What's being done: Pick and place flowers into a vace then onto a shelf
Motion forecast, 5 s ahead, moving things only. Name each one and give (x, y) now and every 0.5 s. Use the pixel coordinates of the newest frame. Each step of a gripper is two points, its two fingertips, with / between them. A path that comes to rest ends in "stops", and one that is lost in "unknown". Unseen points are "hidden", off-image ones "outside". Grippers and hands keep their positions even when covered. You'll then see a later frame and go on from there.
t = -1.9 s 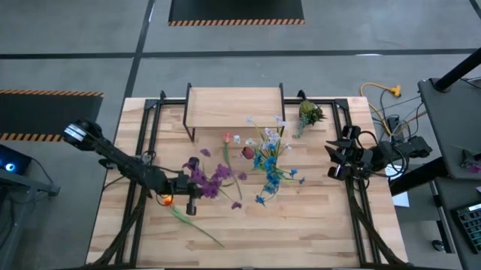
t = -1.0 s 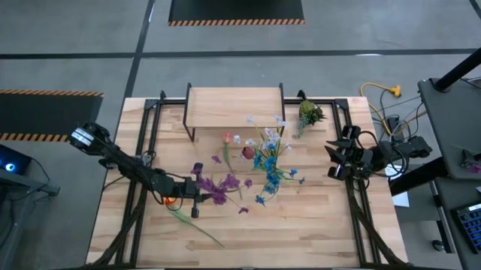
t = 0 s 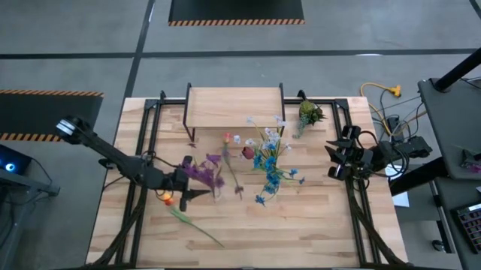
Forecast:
robot's left gripper: (211, 179)/(210, 189) (207, 181)/(206, 191) (198, 178)/(201, 185) (200, 193)/(207, 195) (180, 200)/(190, 200) (188, 215)/(198, 215) (188, 220)/(196, 226) (174, 220)/(181, 227) (169, 218)/(179, 216) (171, 215)/(180, 212) (175, 217)/(184, 214)

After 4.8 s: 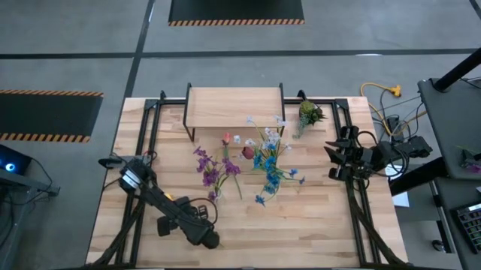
yellow-orange tulip: (189, 221) (186, 221) (183, 221) (185, 215) (187, 209) (189, 207) (188, 211) (189, 211) (192, 208) (197, 222) (223, 213)
robot's left gripper: (175, 217)/(184, 214) (176, 216)/(185, 214) (178, 213)/(178, 213) (177, 214)/(178, 214) (183, 210)/(183, 210) (194, 200)/(194, 200) (198, 204)/(198, 204) (198, 196)/(198, 196) (201, 193)/(201, 193) (206, 218)/(206, 218) (226, 217)/(226, 217)

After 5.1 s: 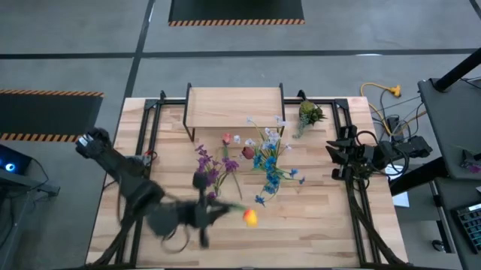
purple flower sprig: (214, 173) (213, 173) (214, 173) (214, 173) (214, 173) (215, 173) (216, 174) (216, 174) (214, 172) (207, 168) (204, 166)
yellow-orange tulip: (229, 210) (221, 184) (165, 154) (172, 161) (189, 167) (203, 175) (211, 183) (216, 191) (213, 193) (209, 189) (207, 187)
robot's left gripper: (232, 203)/(232, 203) (217, 173)/(217, 173) (178, 153)/(178, 153) (178, 155)/(178, 155) (193, 160)/(193, 160) (206, 168)/(206, 168) (214, 177)/(214, 177) (218, 186)/(218, 186) (215, 190)/(215, 190) (215, 181)/(216, 188) (210, 176)/(211, 188)

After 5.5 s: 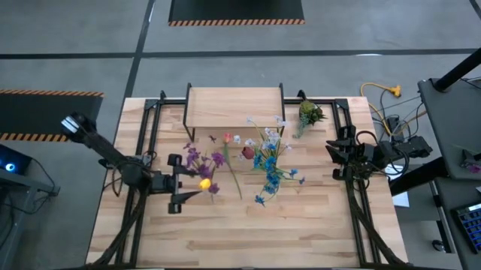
robot's left gripper: (199, 174)/(199, 190) (190, 173)/(189, 190) (181, 165)/(182, 182) (195, 169)/(197, 185) (209, 181)/(213, 198) (228, 206)/(234, 223) (243, 225)/(250, 241) (241, 223)/(249, 235) (239, 209)/(248, 218) (244, 194)/(253, 200) (246, 190)/(255, 196)

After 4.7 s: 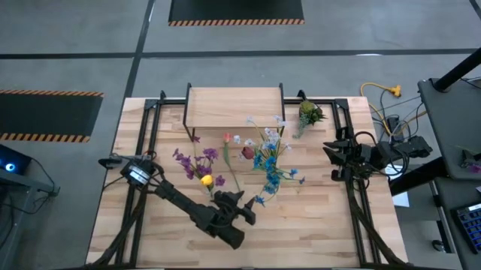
purple flower sprig: (199, 167) (198, 165) (195, 164) (191, 164) stops
yellow-orange tulip: (208, 185) (206, 184) (201, 184) (199, 181) stops
pink tulip: (231, 164) (231, 164) (231, 164) (231, 164) (231, 164) (231, 164) (231, 164) (231, 164) (234, 164) (238, 170) (236, 183)
clear glass vase: (207, 191) (205, 190) (201, 188) (199, 187) stops
robot's left gripper: (245, 192)/(255, 197) (243, 189)/(253, 194) (239, 188)/(249, 193) (238, 186)/(248, 189) (236, 188)/(246, 190) (237, 188)/(244, 189) (237, 187)/(242, 187) (239, 186)/(243, 186) (240, 186)/(241, 186) (238, 193)/(238, 193) (228, 213)/(228, 213)

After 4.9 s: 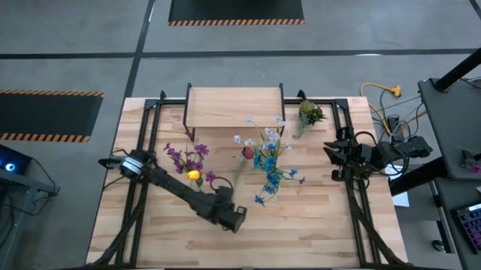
pink tulip: (237, 181) (234, 188) (232, 187) (233, 183) (234, 185) (238, 196) (234, 203) (229, 206) (221, 213) (207, 226) (193, 205)
robot's left gripper: (231, 209)/(231, 209) (225, 216)/(225, 216) (224, 212)/(229, 214) (226, 203)/(231, 204) (228, 205)/(228, 205) (225, 213)/(225, 213) (213, 217)/(213, 217) (209, 205)/(209, 205) (201, 203)/(201, 203) (201, 206)/(201, 206) (192, 193)/(192, 193)

